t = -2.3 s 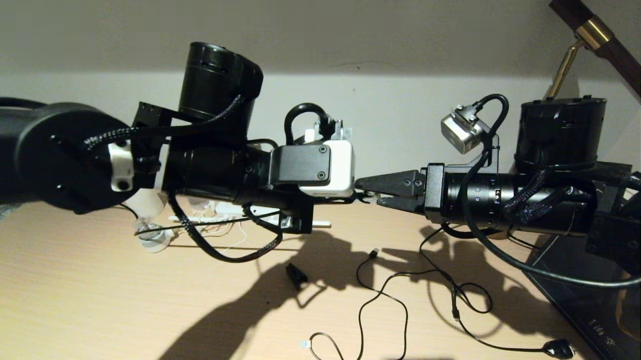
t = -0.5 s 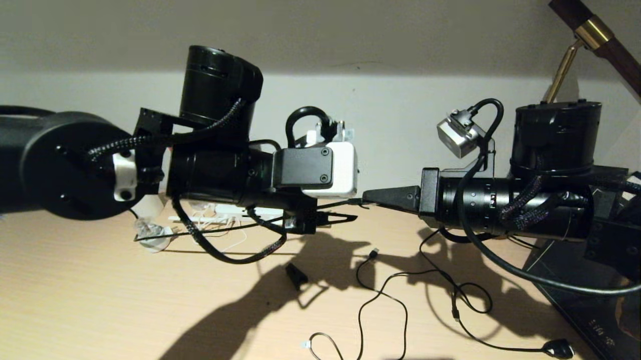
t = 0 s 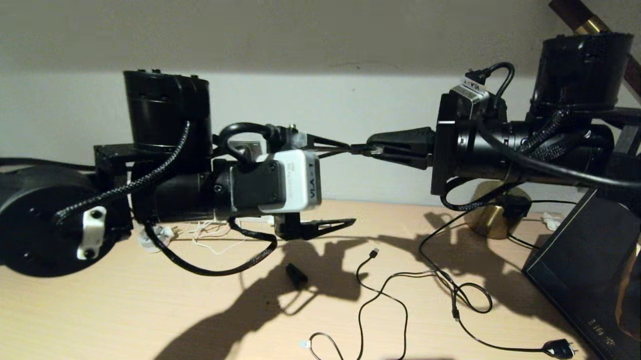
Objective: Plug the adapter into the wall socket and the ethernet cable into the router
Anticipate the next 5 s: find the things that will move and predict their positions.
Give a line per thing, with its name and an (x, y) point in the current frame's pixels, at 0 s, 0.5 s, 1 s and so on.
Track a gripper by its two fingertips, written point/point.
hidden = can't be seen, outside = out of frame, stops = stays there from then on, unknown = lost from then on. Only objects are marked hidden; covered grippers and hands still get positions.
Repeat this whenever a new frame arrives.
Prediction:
black ethernet cable: (255, 185) (263, 179) (270, 168) (270, 166) (271, 167) (271, 169) stops
robot's left gripper: (349, 146)/(353, 216) (355, 87)/(368, 178) (369, 72)/(382, 170) (385, 57)/(396, 160) (388, 62)/(397, 165) (378, 69)/(386, 169) (375, 71)/(384, 170) (376, 71)/(384, 170) (378, 94)/(383, 153) (386, 126)/(386, 130) (387, 130)/(387, 134)
robot's right gripper: (371, 144)/(372, 149) (386, 132)/(386, 137) (396, 117)/(396, 124) (391, 121)/(391, 128) (393, 122)/(393, 128) (395, 125)/(395, 132) (396, 127)/(395, 134) (395, 127)/(395, 134) (395, 128)/(394, 135) (395, 127)/(395, 134) (395, 123)/(394, 140)

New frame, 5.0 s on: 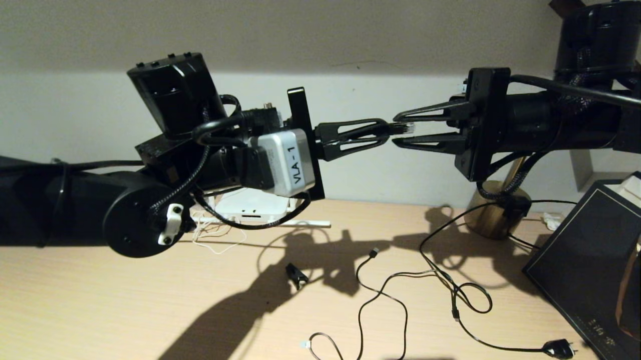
black ethernet cable: (274, 171) (231, 192) (184, 216) (149, 248) (139, 282) (136, 300) (138, 308) (139, 307) (142, 304) (145, 293) (148, 281)
robot's left gripper: (387, 130)/(387, 134) (350, 147)/(350, 151) (278, 144)/(279, 147) (234, 193)/(235, 193) (223, 218)/(225, 218) (212, 231)/(214, 232) (214, 243)/(216, 243) (213, 247)/(215, 248) (218, 237)/(220, 238) (228, 237)/(230, 237) (232, 224)/(234, 224)
robot's right gripper: (395, 123)/(394, 140) (420, 99)/(415, 158) (516, 181)/(523, 200) outside outside outside outside stops

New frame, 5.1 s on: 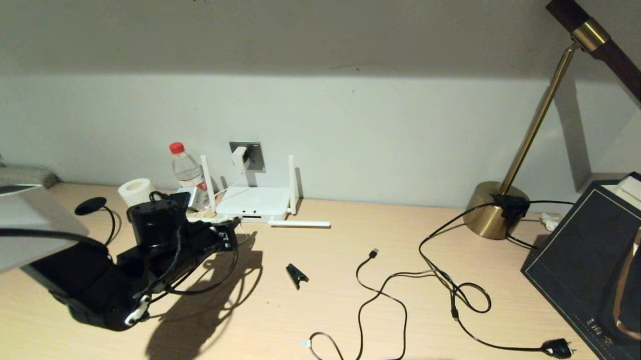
black ethernet cable: (148, 278) (145, 281) (150, 278) (150, 279) (148, 279) (149, 279) (152, 278) (153, 278) (153, 280) (157, 283) (160, 284)
robot's left gripper: (234, 222)/(235, 222) (237, 220)/(239, 220) (241, 219)/(243, 219) (240, 223)/(241, 223) (238, 223)/(239, 223) (239, 223)/(240, 223) (240, 222)/(242, 222) (241, 221)/(242, 221) (240, 225)/(242, 225) (243, 227)/(244, 227) (247, 230)/(249, 230)

